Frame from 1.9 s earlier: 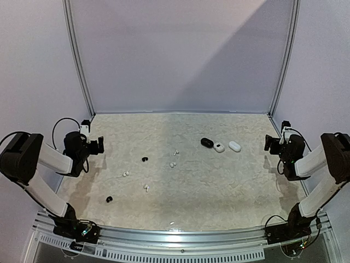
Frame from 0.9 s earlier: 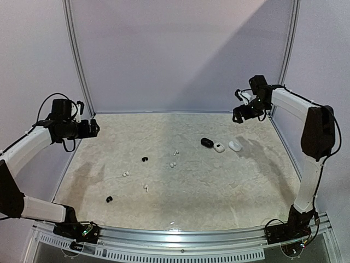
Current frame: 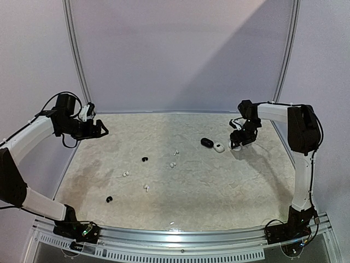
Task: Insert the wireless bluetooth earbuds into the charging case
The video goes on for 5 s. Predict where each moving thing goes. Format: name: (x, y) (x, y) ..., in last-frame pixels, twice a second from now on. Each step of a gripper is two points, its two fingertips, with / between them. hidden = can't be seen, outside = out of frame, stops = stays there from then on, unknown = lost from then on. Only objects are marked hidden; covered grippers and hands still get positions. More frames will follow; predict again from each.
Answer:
white oval charging case: (235, 146) (235, 146) (213, 105) (159, 105) (152, 107) (151, 110) (151, 116) (150, 120) (150, 122) (151, 119) (151, 117)
robot's left gripper: (93, 135)/(108, 132) (93, 133)/(107, 131) (112, 112)/(123, 115) (138, 96)/(142, 105) (148, 103)/(150, 106) (149, 103)/(151, 107) (144, 113)/(144, 120) (144, 117)/(144, 124) (148, 117)/(147, 133) (147, 116)/(148, 124) (148, 117)/(149, 126)
robot's right gripper: (232, 147)/(242, 144) (231, 148)/(237, 146) (210, 110)/(216, 103) (158, 110)/(161, 98) (152, 112)/(155, 99) (151, 120)/(158, 89) (158, 127)/(162, 106) (155, 125)/(155, 119) (156, 126)/(156, 120) (156, 123)/(157, 117) (155, 121)/(156, 115)

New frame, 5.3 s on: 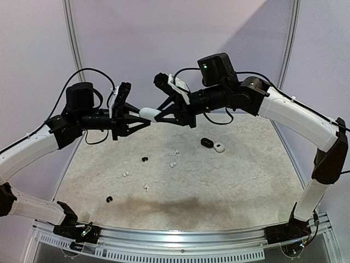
white oval charging case: (151, 115) (151, 115) (151, 114) (150, 114) (150, 113) (148, 117) (149, 120) (143, 125) (137, 131) (131, 137) (132, 144)
robot's left gripper: (149, 116)/(149, 122) (149, 116)/(149, 122) (149, 115)/(149, 122) (149, 115)/(149, 121) (148, 113)/(148, 120) (146, 120)/(146, 127) (146, 123)/(146, 128) (137, 119)/(139, 122) (126, 123)/(128, 126) (130, 142)/(130, 147) (131, 147)/(131, 152)
robot's right gripper: (156, 119)/(157, 113) (156, 119)/(157, 113) (156, 119)/(157, 112) (156, 118)/(157, 112) (155, 118)/(158, 108) (154, 114)/(158, 105) (153, 114)/(157, 102) (153, 102)/(160, 93) (170, 127)/(178, 126) (172, 150)/(180, 149) (173, 159)/(178, 158)

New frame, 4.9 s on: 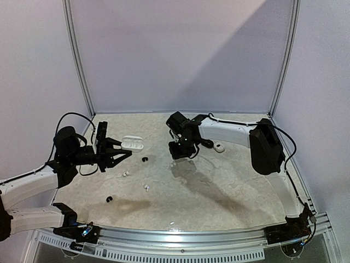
white oval charging case: (132, 144) (132, 144) (132, 144) (132, 141) (131, 136) (125, 114) (123, 104) (122, 99) stops
white rounded earbud: (173, 164) (173, 164) (172, 165) hidden hidden (156, 98) (133, 89) (128, 89) (126, 94) (126, 96) (126, 97)
robot's left gripper: (131, 147)/(131, 153) (130, 146)/(131, 152) (130, 147)/(131, 152) (131, 147)/(131, 153) (129, 140)/(130, 146) (123, 116)/(126, 121) (122, 110)/(125, 115) (120, 104)/(123, 108) stops
robot's right gripper: (173, 158)/(179, 157) (172, 163)/(175, 163) (173, 166)/(175, 165) (173, 166)/(175, 166) (174, 154)/(176, 154) (157, 95)/(159, 95) (136, 84)/(138, 83) (128, 89)/(130, 87) (127, 93)/(129, 92) (126, 95)/(128, 94) (127, 98)/(131, 96)

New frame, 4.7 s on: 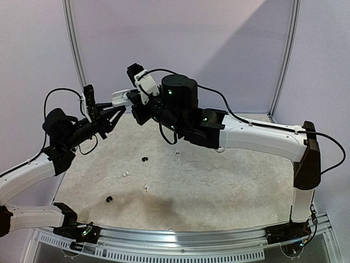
white oval charging case: (122, 99) (123, 99) (124, 100) (123, 99) (123, 100) (124, 102) (127, 105) (128, 107) (129, 109) (131, 112) (131, 113)
white rounded earbud: (126, 96) (126, 98) (126, 98) (126, 99) (127, 100) (128, 102) (129, 105) hidden hidden hidden hidden
robot's left gripper: (121, 103)/(124, 107) (121, 104)/(124, 108) (121, 104)/(124, 108) (121, 104)/(124, 108) (121, 104)/(124, 108) (123, 107)/(125, 110) (125, 109)/(127, 113) (126, 111)/(128, 115) (128, 114)/(130, 118) (130, 117)/(131, 121) (130, 118)/(131, 122)
robot's right gripper: (127, 96)/(130, 94) (127, 99)/(131, 96) (127, 100)/(132, 97) (127, 103)/(132, 100) (128, 103)/(132, 99) (129, 106)/(134, 102) (130, 108)/(135, 103) stops

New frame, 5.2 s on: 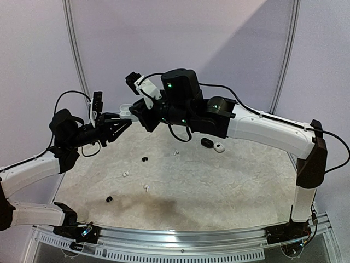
white oval charging case: (131, 113) (132, 113) (132, 115) (134, 119) stops
robot's left gripper: (130, 118)/(131, 121) (130, 119)/(131, 122) (131, 120)/(131, 124) (133, 124)/(133, 128) stops
robot's right gripper: (131, 110)/(135, 106) (131, 110)/(134, 107) (131, 112)/(133, 110) (132, 118)/(135, 113) (132, 119)/(135, 112) (135, 99)/(141, 93) (139, 98)/(143, 94) (139, 111)/(141, 107) (137, 116)/(138, 113) (136, 119)/(137, 117) (136, 120)/(136, 119)

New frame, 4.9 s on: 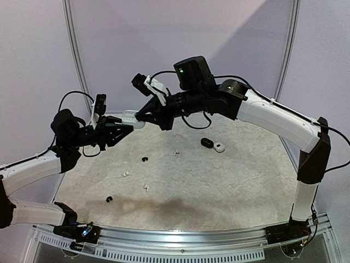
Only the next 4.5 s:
white oval charging case: (133, 119) (134, 121) (134, 122) (133, 121) (133, 118) (121, 117) (109, 115) (100, 114) stops
white rounded earbud: hidden hidden hidden hidden (138, 118) (126, 116) (113, 114) (104, 112) stops
robot's left gripper: (133, 123)/(132, 127) (133, 126)/(133, 130) (133, 126)/(133, 130) (133, 125)/(132, 130) (132, 122)/(132, 126) (113, 111)/(115, 113) (99, 116)/(102, 117) (99, 120)/(102, 120) stops
robot's right gripper: (136, 120)/(136, 119) (136, 124)/(137, 123) (136, 125)/(137, 120) (136, 123)/(137, 118) (141, 102)/(144, 95) (145, 111)/(157, 105) (123, 154)/(136, 146) (118, 173)/(132, 161) (122, 176)/(132, 166) (125, 174)/(130, 169)

